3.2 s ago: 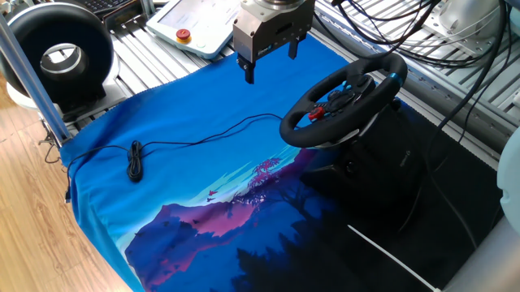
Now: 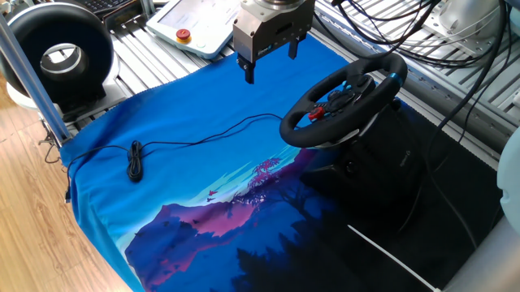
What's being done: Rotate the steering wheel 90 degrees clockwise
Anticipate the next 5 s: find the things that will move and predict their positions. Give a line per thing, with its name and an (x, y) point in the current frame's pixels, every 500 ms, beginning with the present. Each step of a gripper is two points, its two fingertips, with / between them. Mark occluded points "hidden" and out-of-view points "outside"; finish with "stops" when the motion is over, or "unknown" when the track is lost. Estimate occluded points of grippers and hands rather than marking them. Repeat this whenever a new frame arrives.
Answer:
gripper: (252, 81)/(293, 60) (252, 81)/(293, 60) (252, 81)/(293, 60) (279, 76)/(281, 74) (297, 86)/(299, 84) (300, 87)/(303, 85) stops

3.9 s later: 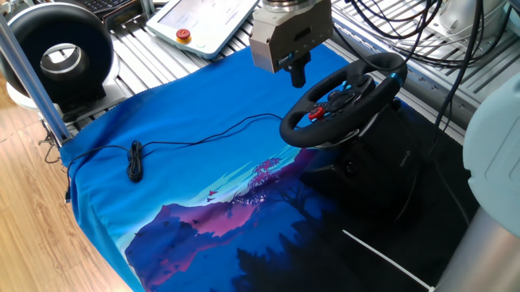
gripper: (301, 88)/(303, 86) (301, 88)/(303, 86) (301, 88)/(303, 86) (301, 88)/(304, 86) (301, 88)/(304, 86) (305, 86)/(308, 85) (313, 87)/(315, 86) (303, 90)/(305, 88) (307, 89)/(310, 87) (310, 90)/(312, 88) (310, 92)/(313, 90)

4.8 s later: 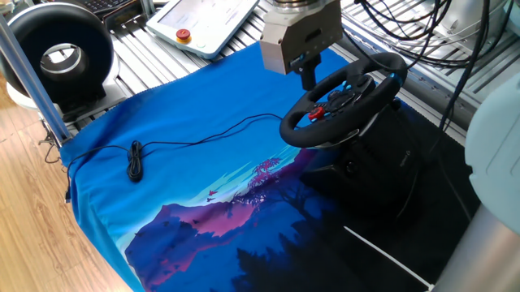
gripper: (311, 91)/(313, 89) (309, 94)/(312, 92) (318, 97)/(320, 96) (332, 98)/(334, 96) (323, 111)/(325, 110) (322, 122)/(324, 120) (328, 125)/(330, 123) (325, 129)/(327, 127) (318, 129)/(320, 128) (312, 123)/(315, 121) (315, 109)/(317, 107)

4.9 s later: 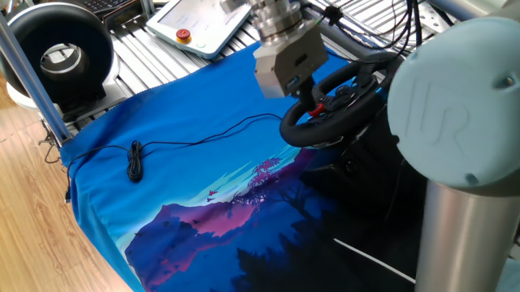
black racing steering wheel: (344, 101) (344, 101) (344, 101) (344, 101) (344, 101) (344, 101) (344, 101) (344, 101) (340, 100) (336, 99) (331, 98)
gripper: (313, 113)/(315, 111) (322, 106)/(324, 104) (325, 117)/(337, 108) (339, 126)/(354, 107) (358, 124)/(363, 110) (364, 119)/(364, 111) (362, 121)/(361, 117) (353, 127)/(353, 126) (339, 131)/(339, 130) (319, 137)/(319, 136) (313, 133)/(314, 131)

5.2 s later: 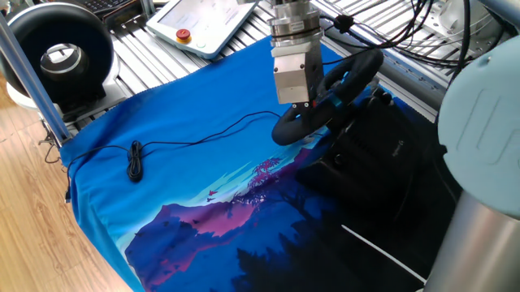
black racing steering wheel: (328, 97) (330, 98) (344, 101) stops
gripper: (308, 131)/(309, 130) (306, 136)/(311, 128) (313, 135)/(317, 127) (326, 130)/(330, 122) (354, 119)/(355, 112) (374, 108)/(371, 103) (380, 108)/(376, 102) (378, 109)/(373, 104) (361, 103)/(355, 93) (355, 101)/(347, 91) (368, 105)/(360, 98)

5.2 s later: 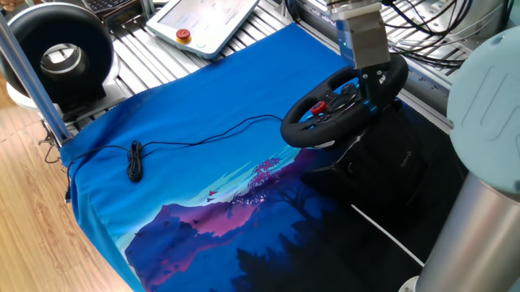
gripper: (371, 106)/(365, 101) (378, 110)/(371, 106) (381, 111)/(377, 109) (383, 112)/(381, 112) (379, 115)/(378, 114) (370, 120)/(369, 119) (353, 127)/(353, 126) (339, 134)/(338, 133) (328, 136)/(328, 135) (320, 135)/(320, 133) (324, 136)/(323, 131)

